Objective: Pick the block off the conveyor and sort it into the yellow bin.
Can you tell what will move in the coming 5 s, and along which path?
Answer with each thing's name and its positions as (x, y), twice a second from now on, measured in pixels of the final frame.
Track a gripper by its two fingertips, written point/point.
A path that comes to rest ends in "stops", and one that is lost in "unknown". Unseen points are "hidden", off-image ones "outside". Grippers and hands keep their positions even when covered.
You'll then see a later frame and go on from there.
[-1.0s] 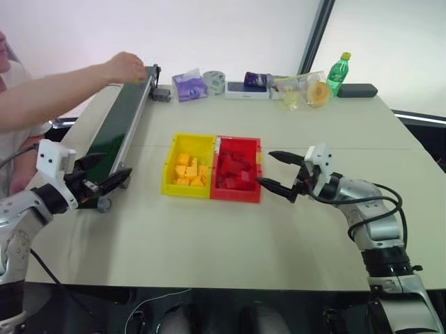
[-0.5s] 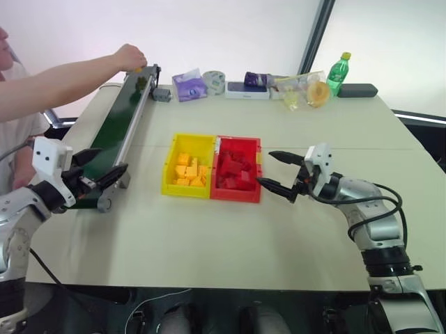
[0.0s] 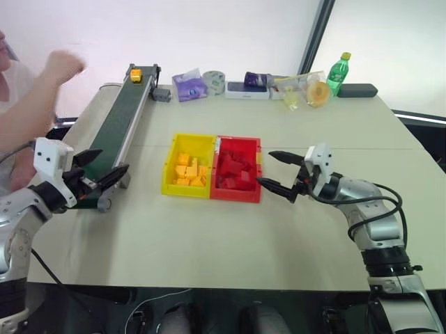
yellow toy block: (136, 75) (131, 83) (128, 92) (122, 102) (117, 113) (110, 125) (103, 140) (98, 154) (108, 135) (172, 138) (181, 146)
left gripper: (102, 150)/(129, 166) (99, 156)/(126, 170) (60, 153)/(93, 162) (52, 152)/(86, 158) (52, 150)/(86, 154) (66, 142)/(98, 144) (77, 147)/(106, 148) (88, 155)/(109, 156) (96, 136)/(117, 139) (162, 136)/(180, 142) (140, 137)/(160, 143)
right gripper: (268, 153)/(256, 179) (268, 153)/(255, 179) (261, 152)/(249, 177) (261, 152)/(248, 177) (261, 152)/(248, 177) (261, 151)/(248, 177) (258, 154)/(246, 183) (256, 154)/(245, 184) (257, 153)/(246, 182) (260, 150)/(248, 179) (261, 151)/(250, 180)

